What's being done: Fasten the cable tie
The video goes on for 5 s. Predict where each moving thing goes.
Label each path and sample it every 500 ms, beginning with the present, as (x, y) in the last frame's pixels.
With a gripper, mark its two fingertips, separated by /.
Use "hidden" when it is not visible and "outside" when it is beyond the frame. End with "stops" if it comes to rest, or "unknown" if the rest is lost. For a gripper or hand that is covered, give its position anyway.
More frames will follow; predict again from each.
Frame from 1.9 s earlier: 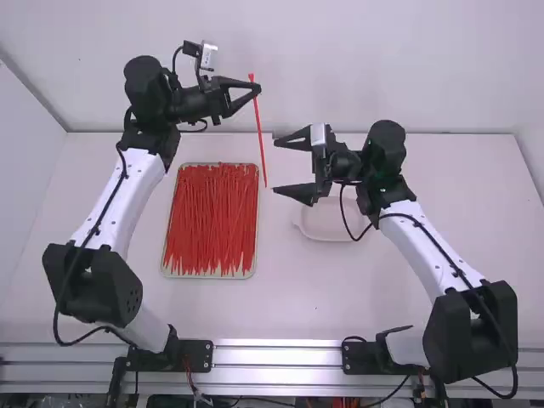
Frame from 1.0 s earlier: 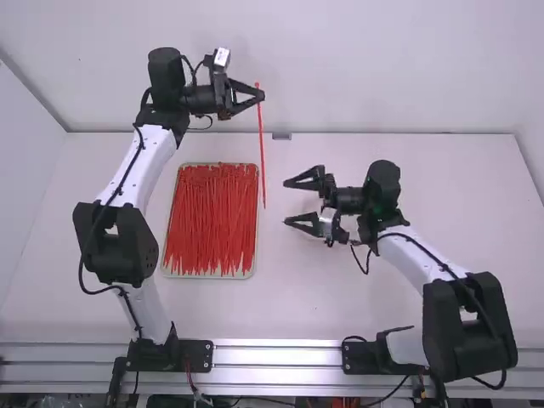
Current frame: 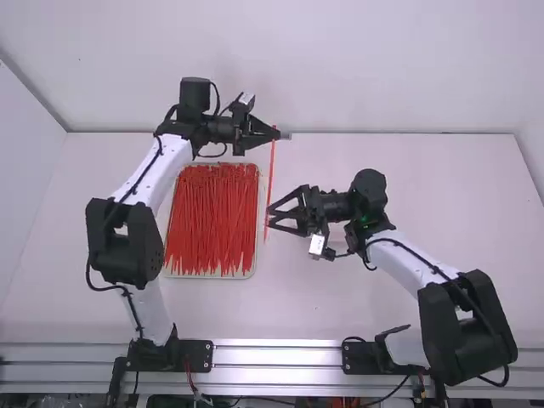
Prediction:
red cable tie: (270, 182) (276, 183) (278, 181) (281, 179) (281, 178) (280, 178) (280, 180) (281, 181) (282, 181) (283, 175) (283, 175)
robot's left gripper: (280, 134)/(280, 134) (284, 135)/(284, 135) (284, 134)/(284, 134) (284, 134)/(284, 134) (284, 134)/(284, 134) (285, 134)/(285, 134) (285, 134)/(285, 134) (285, 137)/(285, 137) (289, 139)/(289, 139) stops
robot's right gripper: (269, 223)/(269, 211) (269, 221)/(269, 210) (271, 216)/(271, 215) (275, 212)/(275, 212) (277, 211)/(277, 210) (277, 210)/(277, 210) (277, 210)/(277, 209) (277, 209)/(277, 209) (277, 205)/(277, 205) (279, 194)/(279, 194) (277, 193)/(277, 193)

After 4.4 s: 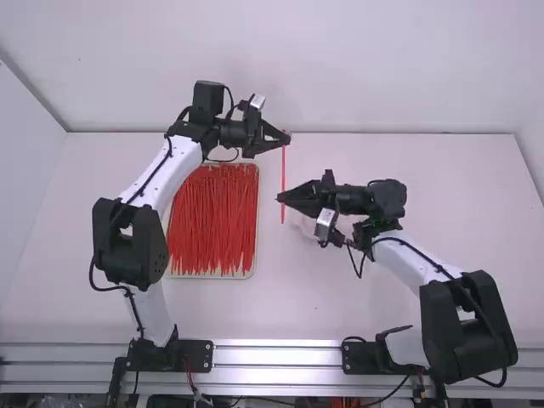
red cable tie: (283, 175) (283, 175) (282, 175) (282, 175) (282, 172) (285, 174) (286, 171) (286, 166) (282, 157) (276, 148) (270, 139)
robot's left gripper: (290, 140)/(290, 140) (290, 140)/(290, 140) (291, 141)/(291, 141) (291, 141)/(291, 141) (291, 141)/(291, 141) (291, 142)/(291, 142) (292, 142)/(292, 142) (292, 142)/(292, 142) (295, 122)/(295, 122) (295, 115)/(295, 115) (276, 118)/(276, 118)
robot's right gripper: (279, 197)/(279, 197) (279, 192)/(279, 192) (276, 196)/(276, 196) (276, 203)/(276, 195) (273, 203)/(273, 203) (276, 204)/(276, 204) (284, 202)/(284, 202) (283, 199)/(283, 199) (287, 152)/(287, 152) (267, 149)/(267, 149) (262, 156)/(262, 156)

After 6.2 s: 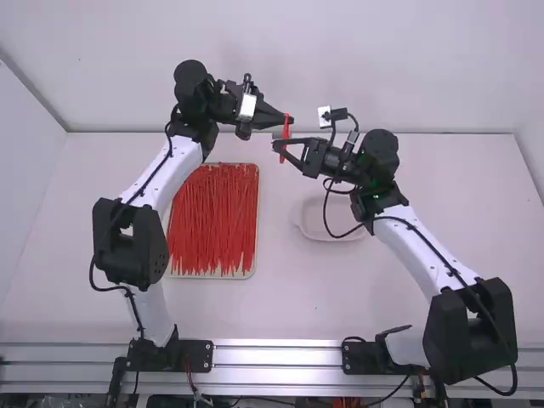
red cable tie: (285, 138) (288, 135) (292, 132) (295, 129) (296, 128) (296, 129) (290, 136) (285, 132) (283, 126) (283, 135) (289, 142)
robot's left gripper: (293, 120)/(293, 120) (294, 121)/(294, 121) (298, 123)/(298, 123) (303, 123)/(303, 123) (304, 119)/(304, 119) (304, 121)/(304, 121) (297, 131)/(297, 131) (292, 118)/(292, 118) (290, 113)/(290, 113) (289, 126)/(289, 126) (303, 135)/(303, 135)
robot's right gripper: (275, 144)/(275, 144) (276, 138)/(276, 138) (281, 130)/(281, 130) (288, 126)/(288, 126) (288, 126)/(288, 126) (292, 125)/(292, 125) (288, 130)/(288, 130) (286, 131)/(289, 127) (290, 135)/(293, 131) (305, 127)/(308, 123) (310, 125)/(313, 121)

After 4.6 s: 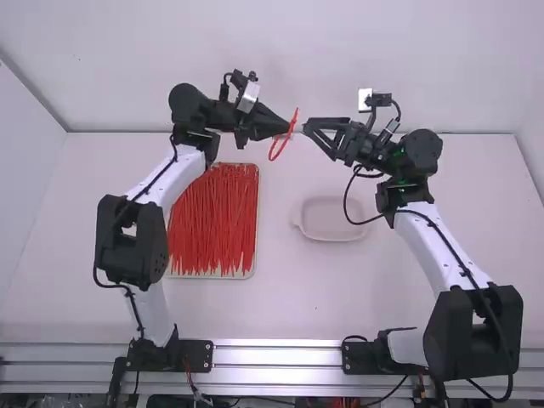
red cable tie: (283, 138) (290, 143) (293, 146) (296, 151) (298, 153) (299, 153) (300, 151) (302, 151) (306, 151) stops
robot's left gripper: (293, 129)/(293, 129) (302, 135)/(302, 135) (302, 138)/(302, 138) (308, 143)/(308, 143) (309, 145)/(309, 145) (309, 145)/(309, 145) (311, 143)/(311, 143) (313, 144)/(313, 144) (313, 147)/(313, 147) (310, 160)/(310, 160) (307, 175)/(307, 175)
robot's right gripper: (306, 126)/(309, 121) (312, 125)/(315, 121) (309, 125)/(310, 121) (307, 123)/(306, 121) (306, 123)/(306, 123) (306, 123)/(306, 123) (307, 120)/(307, 120) (307, 119)/(307, 119) (306, 118)/(306, 118) (309, 112)/(309, 112) (311, 104)/(311, 104)

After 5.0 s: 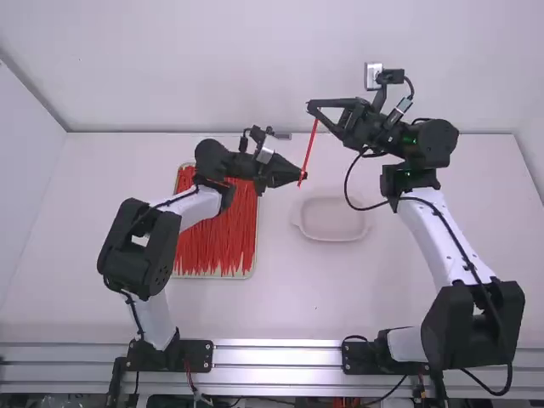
red cable tie: (309, 151) (312, 151) (301, 136) (301, 125) (299, 122) (299, 124) (309, 130) (326, 145) (329, 167) (343, 194) (341, 209)
robot's left gripper: (307, 176)/(307, 176) (303, 192)/(303, 192) (290, 178)/(290, 178) (292, 166)/(292, 166) (292, 164)/(292, 164) (293, 164)/(293, 164) (288, 142)/(284, 162) (262, 162)/(273, 165) (254, 184)/(270, 187) stops
robot's right gripper: (311, 104)/(311, 104) (321, 95)/(322, 81) (310, 128)/(314, 121) (294, 149)/(297, 143) (286, 151)/(288, 148) (288, 148)/(288, 148) (303, 147)/(303, 147) (320, 167)/(320, 167) (323, 183)/(323, 183) (343, 205)/(343, 205) (337, 203)/(352, 205)

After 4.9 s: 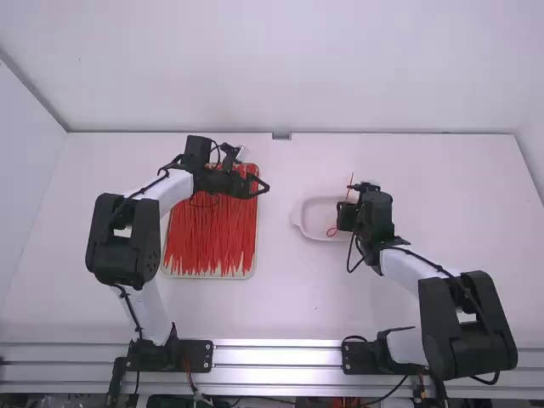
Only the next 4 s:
robot's left gripper: (252, 185)/(269, 188) (249, 190)/(267, 193) (240, 187)/(261, 191) (220, 176)/(240, 180) (203, 178)/(219, 181) (185, 213)/(191, 213) (186, 244)/(186, 244) (185, 249)/(185, 249) (180, 239)/(180, 239)
robot's right gripper: (339, 203)/(350, 205) (328, 206)/(359, 211) (328, 208)/(360, 211) (361, 227)/(388, 231) (369, 255)/(385, 256) (382, 240)/(386, 240) (390, 233)/(390, 233) stops

